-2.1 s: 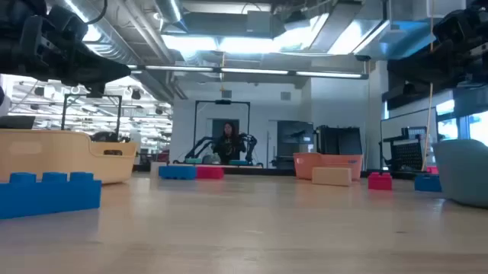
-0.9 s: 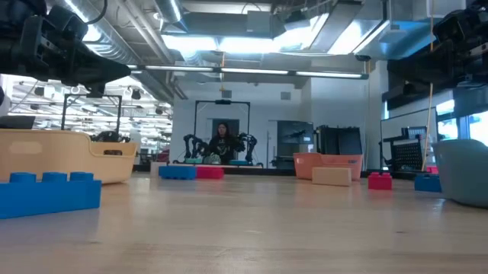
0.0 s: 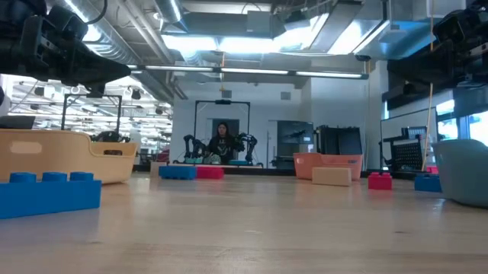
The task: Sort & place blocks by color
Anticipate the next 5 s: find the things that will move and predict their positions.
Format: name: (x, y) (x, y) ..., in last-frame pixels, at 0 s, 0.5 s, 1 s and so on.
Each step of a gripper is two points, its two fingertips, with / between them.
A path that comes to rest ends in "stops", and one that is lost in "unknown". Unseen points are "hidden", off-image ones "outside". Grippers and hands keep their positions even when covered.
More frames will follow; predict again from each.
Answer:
robot's left gripper: (130, 72)/(128, 71) (130, 72)/(128, 71) (130, 72)/(128, 71) (130, 72)/(128, 71) (130, 72)/(128, 71) (130, 72)/(128, 71) (130, 72)/(128, 71) (127, 17)/(125, 15) (127, 12)/(126, 9) (126, 11)/(125, 8) (139, 27)/(136, 12)

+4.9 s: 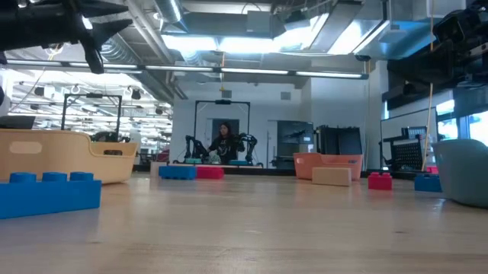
pale wooden block: (162, 169) (162, 169) (162, 169) (162, 169) (162, 169) (162, 169) (177, 170) stops
robot's left gripper: (134, 21)/(131, 10) (145, 82)/(153, 65) (136, 119)/(151, 107) (145, 135)/(159, 129) (157, 151)/(164, 150) (153, 168)/(157, 169) (149, 166)/(149, 165) (192, 74)/(192, 74) (229, 40)/(229, 40) (235, 53)/(235, 53) (211, 94)/(215, 89)

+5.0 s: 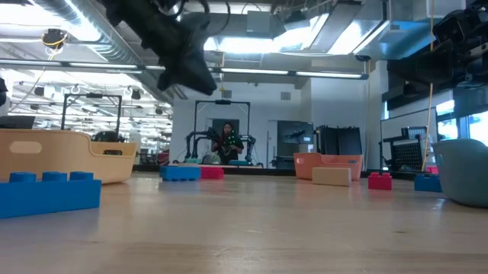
pale wooden block: (181, 170) (181, 170) (181, 169) (181, 169) (181, 168) (176, 84) (171, 1) (168, 1) (167, 1) (167, 1) (163, 4)
blue toy brick: (180, 174) (180, 174) (173, 174) (167, 174) (160, 174) stops
robot's left gripper: (211, 94)/(215, 89) (199, 130)/(209, 123) (189, 161)/(199, 160) (185, 171)/(195, 172) (185, 167)/(191, 167) (201, 66)/(206, 60) outside outside stops
robot's right gripper: (387, 68)/(387, 68) (387, 68)/(387, 68) (387, 68)/(387, 68) (387, 67)/(387, 68) (387, 68)/(387, 68) (387, 68)/(387, 68) (387, 67)/(387, 68) (387, 68)/(386, 68) outside outside outside

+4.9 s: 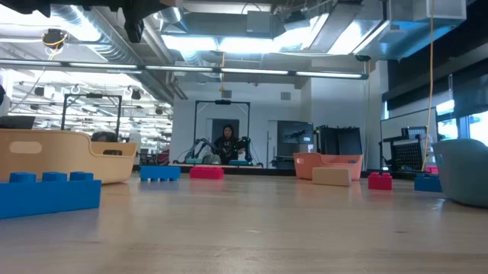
pale wooden block: (167, 1) (148, 16) (116, 65) (87, 142) (92, 159) hidden hidden hidden hidden hidden hidden
robot's left gripper: outside outside (100, 78)/(94, 67) (94, 149)/(86, 149) (100, 161)/(92, 162) (109, 134)/(99, 126) outside outside stops
robot's right gripper: outside outside outside outside outside outside outside outside outside outside (337, 110)/(341, 118)

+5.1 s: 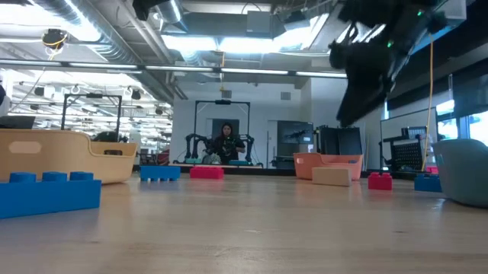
pale wooden block: (332, 177) (332, 177) (332, 177) (332, 177) (327, 127) (312, 63) (292, 27) (285, 17) (285, 18) (285, 20) (285, 23)
robot's left gripper: outside outside outside outside outside outside (215, 23)/(217, 0) (265, 29)/(267, 2) (279, 21)/outside (277, 22)/outside (278, 22)/(280, 8)
robot's right gripper: (337, 123)/(341, 128) (326, 158)/(333, 156) (330, 186)/(337, 181) (332, 186)/(336, 183) (330, 134)/(332, 136) (305, 48)/(306, 61) (284, 17)/(284, 31) (277, 17)/(277, 32) (281, 22)/(280, 36) stops

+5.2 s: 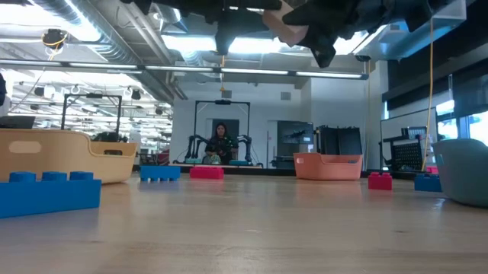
pale wooden block: (285, 24) (243, 31) (147, 73) (95, 143) (95, 147) (95, 150) stops
robot's left gripper: (278, 24)/(280, 10) (239, 24)/(240, 13) (139, 76)/(137, 67) (102, 141)/(97, 141) (100, 142)/(90, 142) (121, 90)/(115, 78) (115, 55)/(117, 34) (77, 48)/(79, 12) outside outside outside
robot's right gripper: (282, 22)/(280, 36) (303, 36)/(303, 64) (313, 60)/(319, 80) (311, 62)/(320, 81) (311, 62)/(319, 81) (311, 61)/(319, 80) (311, 61)/(319, 80) (312, 63)/(320, 82) (314, 68)/(323, 85) stops

